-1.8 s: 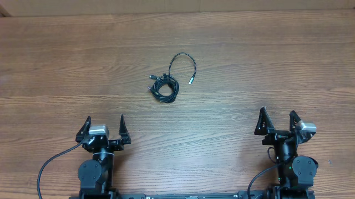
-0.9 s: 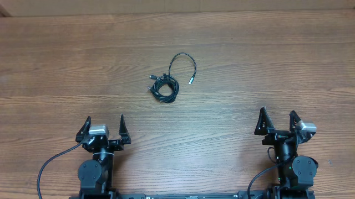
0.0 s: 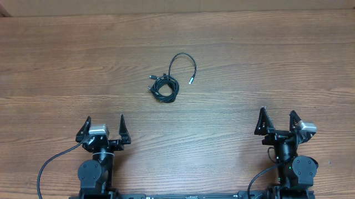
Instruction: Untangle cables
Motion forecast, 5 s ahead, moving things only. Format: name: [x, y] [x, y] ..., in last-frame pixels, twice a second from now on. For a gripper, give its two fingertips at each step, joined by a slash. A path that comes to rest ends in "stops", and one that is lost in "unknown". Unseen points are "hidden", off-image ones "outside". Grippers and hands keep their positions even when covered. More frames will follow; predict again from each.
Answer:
black coiled cable bundle: [169, 85] [169, 85] [169, 85] [169, 85] [169, 85] [169, 83] [165, 78] [158, 78] [165, 83] [176, 86] [178, 92]
robot's left gripper: [91, 118]/[121, 116] [94, 114]/[125, 115] [99, 98]/[131, 103] [133, 71]/[158, 85] [149, 79]/[163, 87] [158, 84]/[164, 87] [154, 85]/[155, 85] [147, 82]/[147, 82] [155, 89]/[156, 89] [166, 91]/[166, 91] [164, 99]/[164, 99]
robot's right gripper: [264, 109]/[291, 112] [264, 109]/[291, 112] [264, 109]/[291, 112] [264, 109]/[291, 112] [264, 109]/[291, 112] [264, 109]/[291, 112] [264, 109]/[291, 112] [248, 115]/[262, 113] [238, 124]/[252, 119] [224, 118]/[234, 111] [182, 121]/[194, 107]

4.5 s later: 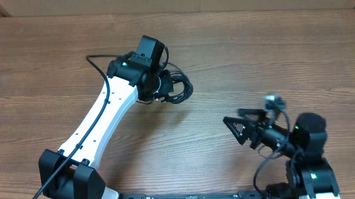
black coiled cable bundle: [176, 86] [178, 92] [181, 98] [183, 102] [184, 103] [186, 104] [186, 110] [189, 109] [187, 108] [183, 107] [179, 107]
robot's left gripper: [166, 91]/[166, 91] [164, 99]/[164, 99] [169, 103]/[169, 103] [175, 107]/[175, 107] [176, 106]/[176, 106] [176, 107]/[176, 107] [176, 111]/[176, 111] [186, 104]/[186, 105] [185, 99]/[186, 99] [174, 91]/[174, 91] [180, 96]/[180, 96]
robot's right gripper: [224, 118]/[234, 111] [182, 121]/[194, 107] [172, 117]/[185, 103] [172, 115]/[181, 105] [172, 115]/[179, 108] [177, 110]/[178, 110] [192, 105]/[192, 105] [187, 110]/[188, 110] [179, 117]/[200, 103] [178, 122]/[193, 109] [180, 116]/[182, 114]

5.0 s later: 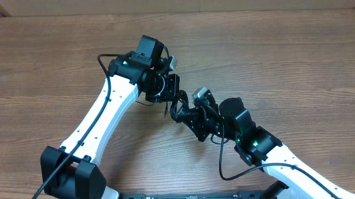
black coiled cable bundle: [179, 107] [182, 109] [185, 109] [181, 103] [179, 102] [184, 100] [186, 101] [184, 104] [181, 108] [175, 107] [175, 106]
robot's left gripper: [180, 96]/[180, 96] [185, 98]/[185, 98] [191, 99]/[191, 98] [178, 88]/[178, 88] [176, 88]/[176, 88] [183, 92]/[183, 92] [184, 93]/[184, 93] [177, 95]/[187, 98] [182, 103]/[183, 103] [171, 100]/[172, 100] [172, 100]/[172, 100]
robot's right gripper: [180, 116]/[182, 114] [181, 114]/[182, 114] [177, 114]/[187, 106] [187, 110]/[201, 100] [182, 115]/[201, 103] [193, 106]/[207, 104] [191, 107]/[194, 104] [192, 107]/[193, 107] [192, 107]/[193, 107] [190, 104]/[201, 99] [182, 105]/[193, 97]

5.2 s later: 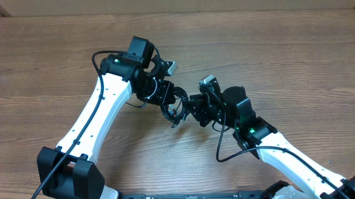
black coiled cable bundle: [175, 106] [174, 103] [171, 98] [174, 101] [178, 104] [180, 105] [178, 105] [176, 104] [176, 103] [177, 109] [182, 108]
robot's left gripper: [174, 101]/[174, 101] [169, 98]/[169, 98] [165, 91]/[165, 91] [175, 93]/[175, 93] [183, 100]/[183, 100] [186, 102]/[186, 103] [187, 119]/[187, 119] [178, 103]/[178, 103] [178, 100]/[179, 100] [181, 109]/[181, 109] [187, 106]/[187, 106]
robot's right gripper: [185, 102]/[189, 99] [199, 102]/[199, 102] [214, 97]/[224, 96] [192, 111]/[203, 105] [195, 103]/[205, 100] [192, 104]/[202, 102] [210, 96]/[219, 99] [217, 98]/[232, 101] [191, 107]/[203, 100] [189, 95]/[207, 93] [188, 94]/[205, 95]

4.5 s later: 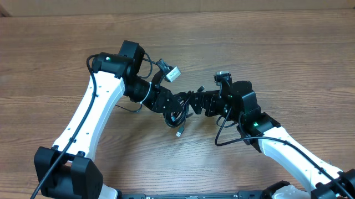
black coiled cable bundle: [177, 109] [182, 108] [179, 101] [168, 89] [165, 88] [161, 98] [160, 100] [160, 103] [159, 110] [176, 111] [183, 105]
robot's left gripper: [181, 109]/[181, 109] [187, 106]/[187, 106] [178, 98]/[178, 98] [168, 84]/[168, 84] [165, 81]/[165, 81] [158, 88]/[158, 88] [156, 95]/[156, 95] [157, 97]/[157, 97] [150, 102]/[153, 92] [143, 108]/[162, 87] [167, 103]/[187, 100]
robot's right gripper: [189, 95]/[206, 93] [189, 94]/[206, 96] [233, 96]/[250, 110] [226, 99]/[245, 109] [197, 102]/[209, 100] [184, 114]/[195, 108] [176, 121]/[188, 109] [162, 121]/[169, 111] [169, 119]/[169, 119] [180, 108]/[180, 108] [191, 95]/[191, 95]

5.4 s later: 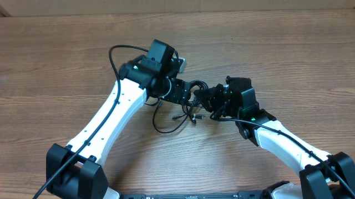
black coiled cable bundle: [190, 102] [191, 102] [193, 104] [194, 106] [194, 106] [194, 105] [194, 104] [194, 106] [193, 109] [190, 105] [187, 102]
robot's left gripper: [170, 92]/[190, 97] [188, 100]/[199, 106] [187, 102]/[198, 107] [188, 105]/[198, 110] [191, 106]/[205, 112] [194, 108]/[206, 114] [200, 111]/[205, 114] [201, 111]/[205, 113] [197, 110]/[197, 111] [183, 94]/[183, 94] [184, 95]/[184, 95]
robot's right gripper: [196, 94]/[196, 94] [196, 93]/[196, 94] [197, 92]/[198, 94] [219, 90]/[234, 106] [240, 99]/[255, 118] [239, 100]/[256, 118] [238, 101]/[255, 119] [236, 104]/[253, 122] [231, 103]/[248, 119] [209, 97]/[220, 102] [195, 96]/[207, 97]

